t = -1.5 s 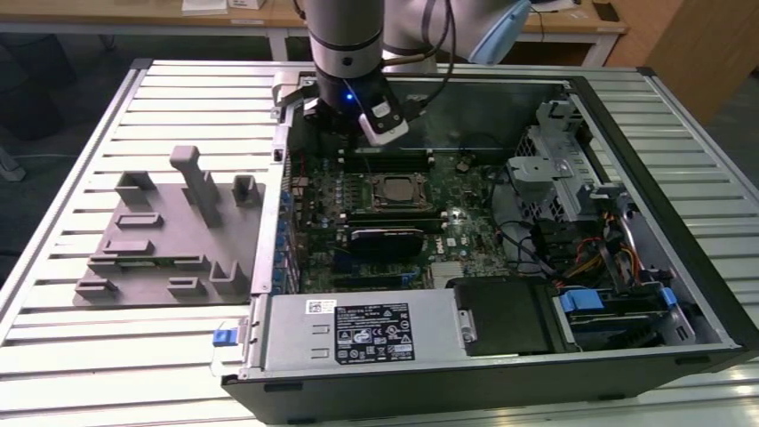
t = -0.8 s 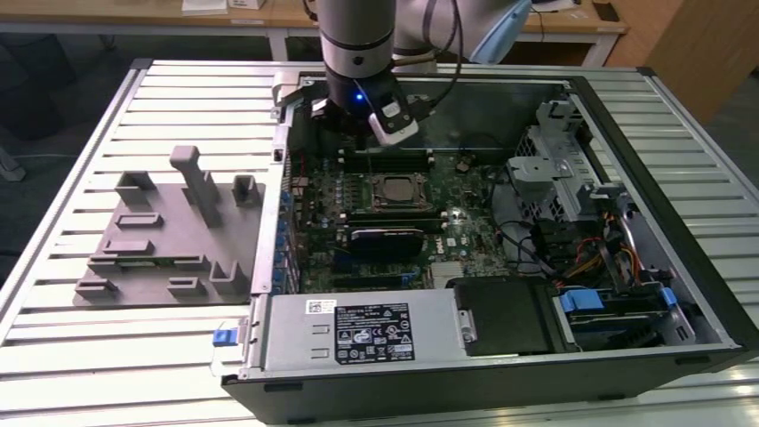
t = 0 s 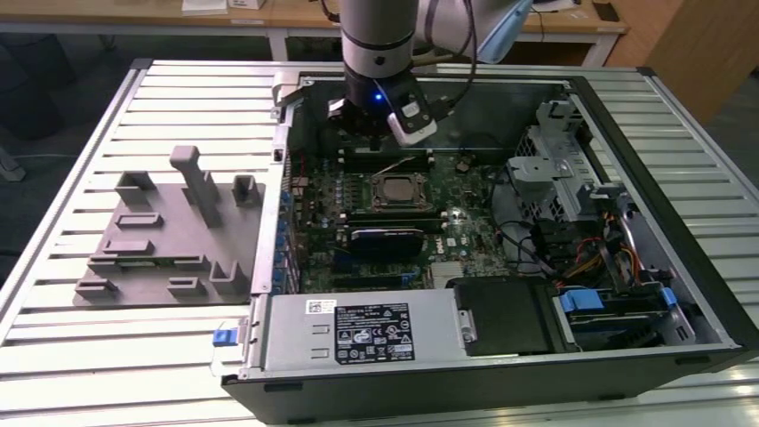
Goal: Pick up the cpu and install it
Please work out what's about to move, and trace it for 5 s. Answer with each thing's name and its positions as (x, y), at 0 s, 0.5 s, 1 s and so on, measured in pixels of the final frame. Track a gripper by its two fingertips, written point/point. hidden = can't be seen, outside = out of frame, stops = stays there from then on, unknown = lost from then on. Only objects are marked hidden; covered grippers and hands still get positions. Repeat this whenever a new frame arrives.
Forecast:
gripper: (375, 146)/(375, 146) (378, 146)/(378, 146) (380, 148)/(380, 148) (384, 151)/(383, 151) (385, 153)/(385, 153) (386, 155)/(386, 155) (387, 156)/(387, 156) (388, 156)/(388, 156) (390, 158)/(389, 158) stops

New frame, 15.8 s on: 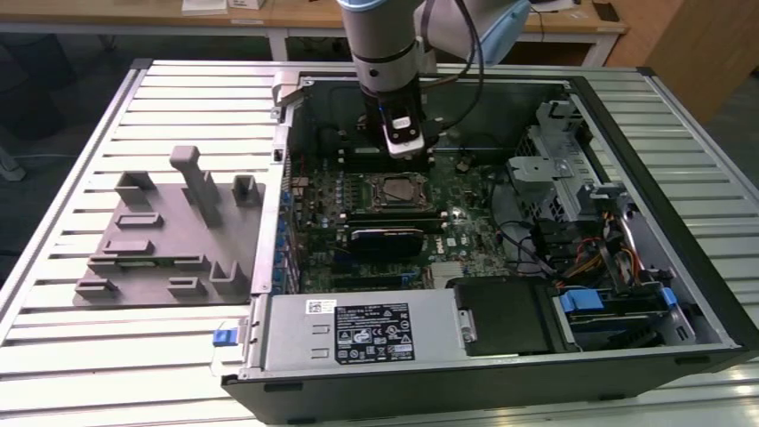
gripper: (404, 166)/(404, 166) (405, 162)/(405, 162) (405, 160)/(405, 160) (405, 160)/(404, 160) (400, 163)/(400, 163) (396, 166)/(396, 166) (396, 173)/(395, 172) (396, 179)/(395, 179) (397, 185)/(396, 185) stops

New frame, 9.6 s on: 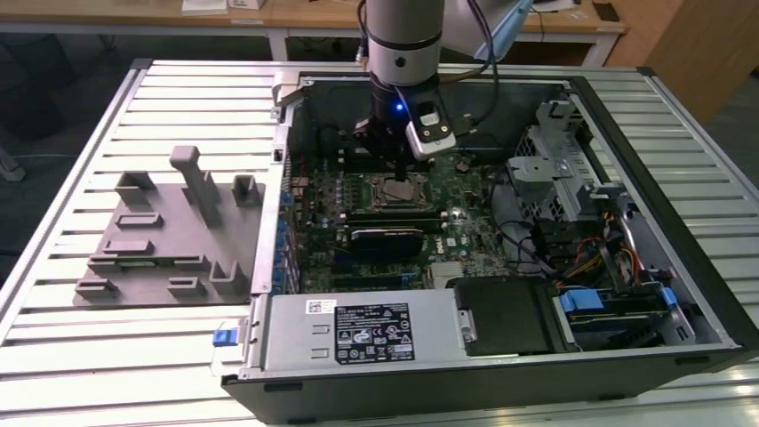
gripper: (401, 178)/(401, 178) (402, 179)/(401, 179) (402, 181)/(401, 181) (402, 183)/(402, 183) (402, 186)/(402, 186) (403, 189)/(402, 189) (403, 192)/(403, 192) (403, 194)/(403, 194) (399, 195)/(399, 195) (393, 196)/(393, 196) (390, 197)/(389, 197)

